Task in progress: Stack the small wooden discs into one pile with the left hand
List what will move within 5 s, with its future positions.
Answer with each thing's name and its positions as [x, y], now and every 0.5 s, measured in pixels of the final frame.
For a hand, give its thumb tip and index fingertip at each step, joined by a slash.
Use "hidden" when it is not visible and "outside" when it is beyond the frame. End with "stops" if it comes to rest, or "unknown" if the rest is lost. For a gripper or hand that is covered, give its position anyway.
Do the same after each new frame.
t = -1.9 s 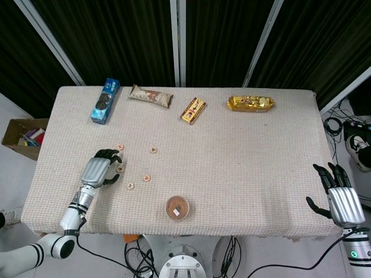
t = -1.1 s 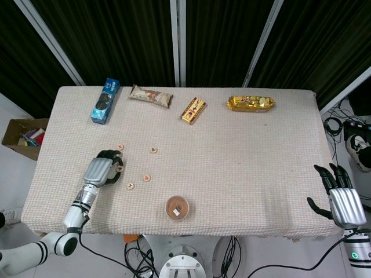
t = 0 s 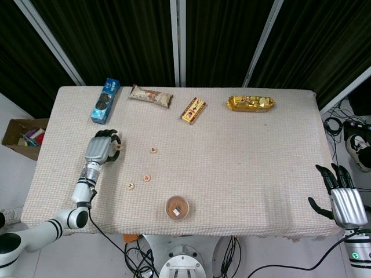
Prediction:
wooden disc with dark character: [154, 150] [154, 150] [154, 150] [154, 150] [154, 150] [154, 150] [154, 150] [149, 146] [133, 146] [120, 146] [118, 145]
left robot hand: [118, 151]/[120, 144] [119, 150]/[120, 143] [119, 150]/[121, 143] [120, 151]/[121, 143] [133, 152]/[136, 141] [151, 155]/[152, 146] [154, 155]/[155, 147] [149, 151]/[151, 143] [133, 150]/[134, 143] [121, 150]/[122, 143] [119, 149]/[120, 142]
right robot hand: [309, 197]/[317, 166] [310, 198]/[317, 166] [310, 198]/[317, 166] [310, 198]/[318, 166] [311, 198]/[318, 166] [314, 198]/[322, 166] [318, 199]/[326, 167] [318, 198]/[326, 167] [315, 197]/[324, 166] stops

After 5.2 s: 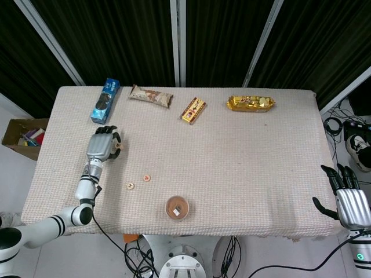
left robot hand: [119, 149]/[119, 142] [120, 149]/[121, 142] [120, 148]/[120, 142] [124, 150]/[125, 142] [125, 153]/[126, 144] [123, 153]/[124, 145] [129, 161]/[130, 152] [139, 173]/[141, 164] [144, 182]/[147, 172] [146, 183]/[148, 173] [145, 179]/[148, 171]

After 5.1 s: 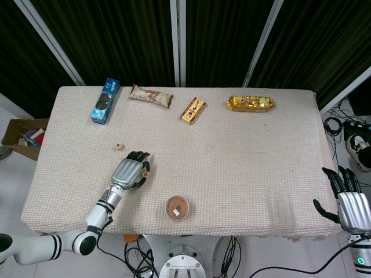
wooden disc with red character: [146, 174] [128, 150] [118, 144] stops
wooden disc with dark cross-shaped character: hidden [130, 186] [130, 186] [130, 186] [130, 186] [130, 186] [130, 186] [130, 186] [130, 186] [127, 173] [120, 150]
left robot hand: [145, 178]/[148, 171] [128, 154]/[130, 146] [118, 148]/[119, 140] [117, 148]/[118, 141] [118, 148]/[118, 140] [119, 151]/[120, 139] [123, 168]/[125, 156] [128, 189]/[131, 179] [128, 190]/[131, 182] [125, 177]/[127, 169] [119, 153]/[120, 146]

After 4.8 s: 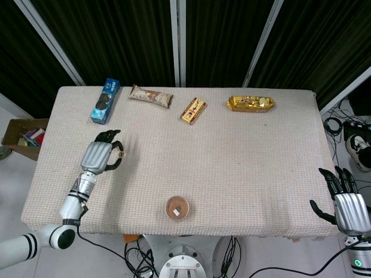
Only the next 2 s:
wooden disc with dark cross-shaped character: [122, 155] [118, 142] [115, 144] stops
left robot hand: [121, 158]/[122, 151] [118, 146]/[118, 139] [115, 147]/[116, 140] stops

